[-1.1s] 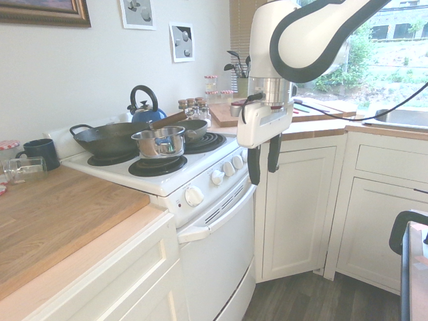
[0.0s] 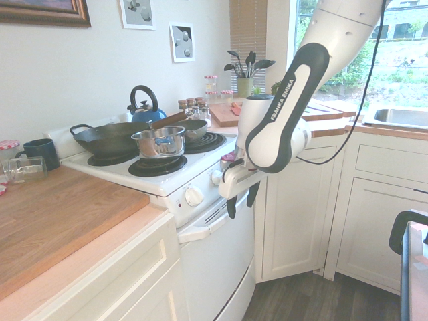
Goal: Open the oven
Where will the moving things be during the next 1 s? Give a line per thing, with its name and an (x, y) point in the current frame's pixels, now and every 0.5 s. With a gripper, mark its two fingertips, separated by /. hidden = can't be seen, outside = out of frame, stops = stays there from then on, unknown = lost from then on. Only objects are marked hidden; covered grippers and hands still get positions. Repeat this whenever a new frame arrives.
white oven door: (219, 253) (219, 253) (230, 262)
robot gripper: (232, 219)/(249, 207) (218, 218)/(234, 206) (248, 235)/(261, 221)

